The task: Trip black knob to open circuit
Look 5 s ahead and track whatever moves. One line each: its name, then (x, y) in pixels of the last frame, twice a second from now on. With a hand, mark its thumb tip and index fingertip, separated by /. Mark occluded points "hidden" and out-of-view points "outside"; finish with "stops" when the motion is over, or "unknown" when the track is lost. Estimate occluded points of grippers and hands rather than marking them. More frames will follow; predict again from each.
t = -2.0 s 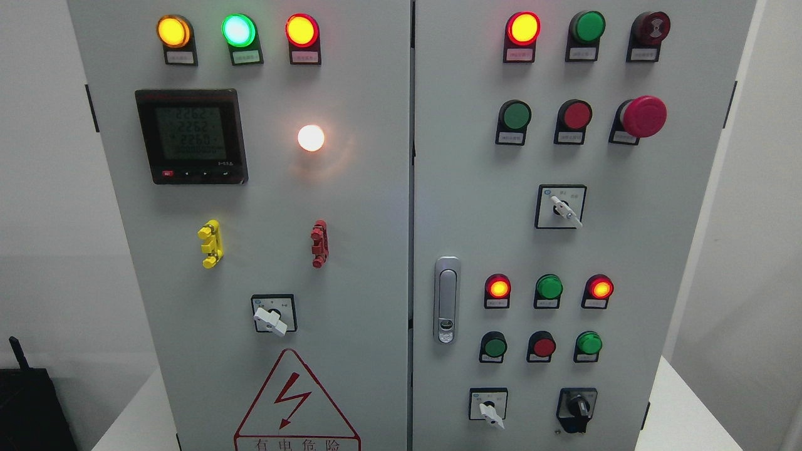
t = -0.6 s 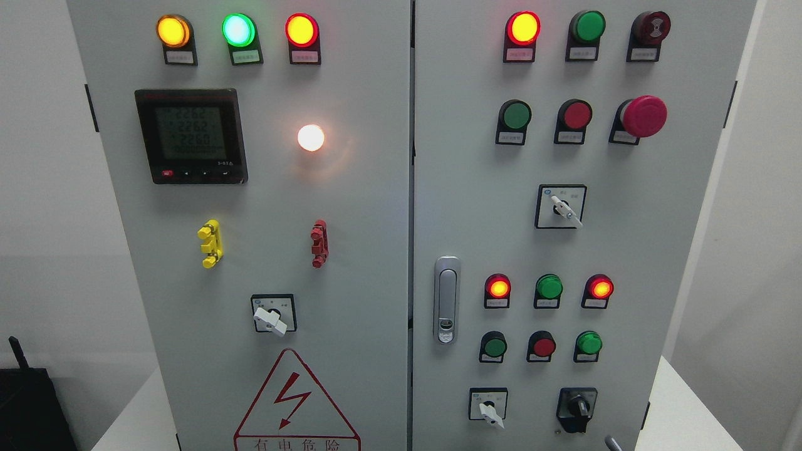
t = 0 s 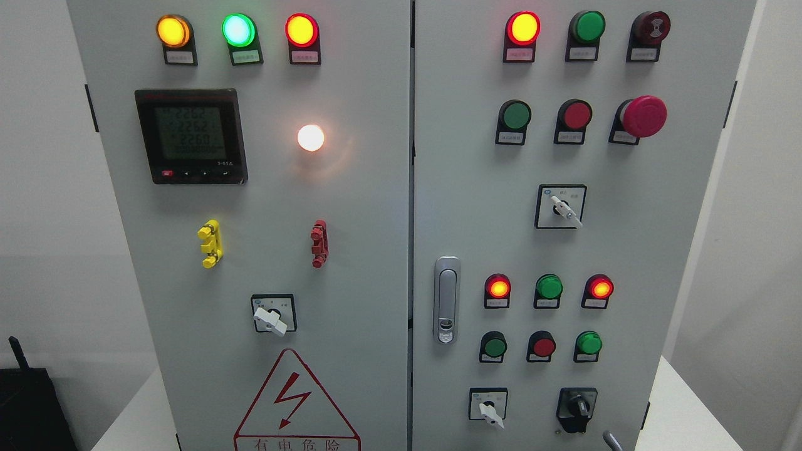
right robot hand: (599, 450)/(606, 433) (593, 450)/(601, 430) (585, 450)/(592, 428) (580, 450)/(586, 427) (579, 450)/(585, 426) (576, 450)/(583, 426) (574, 450)/(580, 425) (572, 450)/(577, 425) stops

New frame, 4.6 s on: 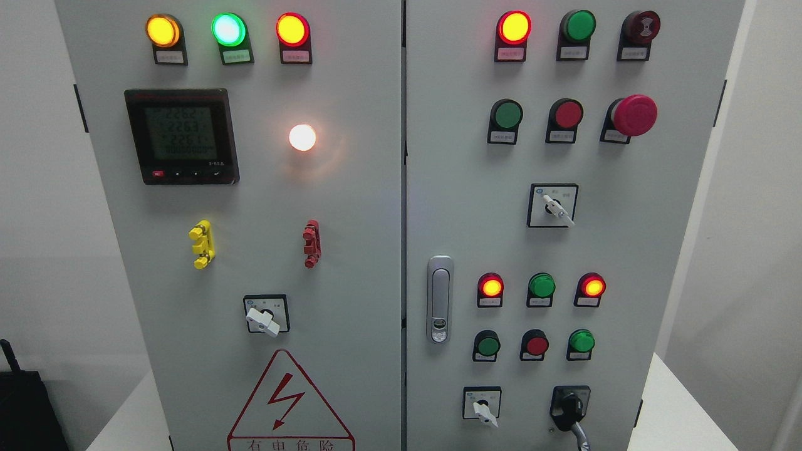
right robot hand: (569, 450)/(574, 425) (568, 450)/(573, 425) (568, 450)/(573, 425) (568, 450)/(573, 425) (568, 450)/(573, 425) (570, 450)/(575, 424) (575, 450)/(581, 422) (580, 450)/(586, 421) (585, 450)/(591, 425) (594, 450)/(601, 434) outside

